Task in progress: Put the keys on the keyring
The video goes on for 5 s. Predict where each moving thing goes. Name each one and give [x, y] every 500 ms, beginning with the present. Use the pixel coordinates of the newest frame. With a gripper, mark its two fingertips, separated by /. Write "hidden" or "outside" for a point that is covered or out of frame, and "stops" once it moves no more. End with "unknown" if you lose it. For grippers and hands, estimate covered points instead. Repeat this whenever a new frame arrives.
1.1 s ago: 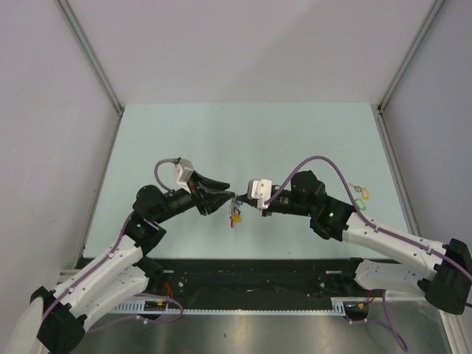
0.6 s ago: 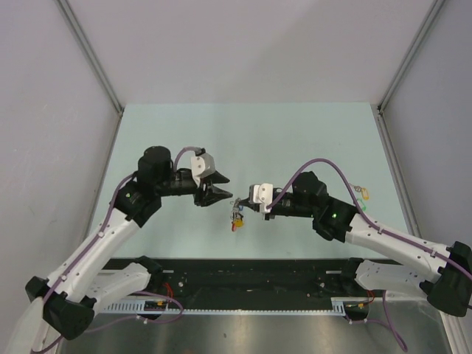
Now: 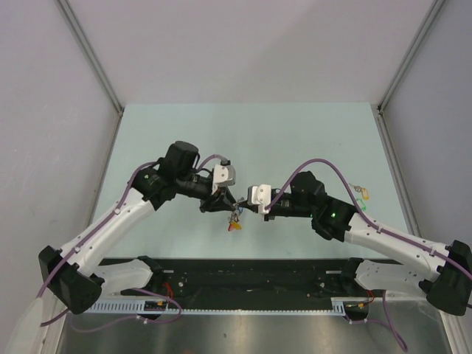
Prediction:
key with yellow tag: [235, 225] [231, 228] [230, 227] [232, 230] [229, 226] [232, 223] [239, 217] [233, 222] [237, 224] [243, 223] [245, 222]
robot's left gripper: [236, 204]/[236, 209] [235, 207]/[235, 207] [234, 207]/[234, 210] [236, 209]/[236, 210] [234, 204]/[234, 204] [232, 197]/[232, 197] [235, 193]/[235, 193] [227, 185]/[232, 192] [228, 189]/[230, 199] [232, 202]/[232, 210] [236, 209]/[236, 209]

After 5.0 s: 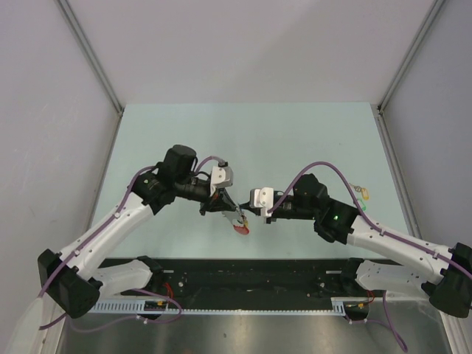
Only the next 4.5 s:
metal keyring holder with red handle: [237, 221] [231, 216] [230, 207] [223, 194] [216, 192] [212, 185] [208, 179] [205, 176] stops
key with blue tag: [240, 212] [237, 208] [234, 201] [230, 189] [222, 187] [220, 185] stops
key with yellow tag: [246, 222] [240, 217] [239, 212] [235, 193] [226, 189] stops
robot's left gripper: [236, 209]/[236, 209] [229, 202]/[229, 202] [228, 194]/[228, 194] [223, 184]/[223, 184] [214, 179]/[214, 179] [212, 152]/[212, 152] [219, 172]/[220, 172] [191, 159]/[212, 158] [136, 148]/[157, 138] [111, 162]/[139, 150]
robot's right gripper: [240, 206]/[240, 206] [238, 202]/[238, 202] [239, 202]/[239, 202] [239, 196]/[245, 180] [241, 184]/[258, 162] [267, 167]/[293, 154] [303, 165]/[333, 158] [307, 165]/[338, 159] [315, 159]/[345, 158] [342, 154]/[372, 161]

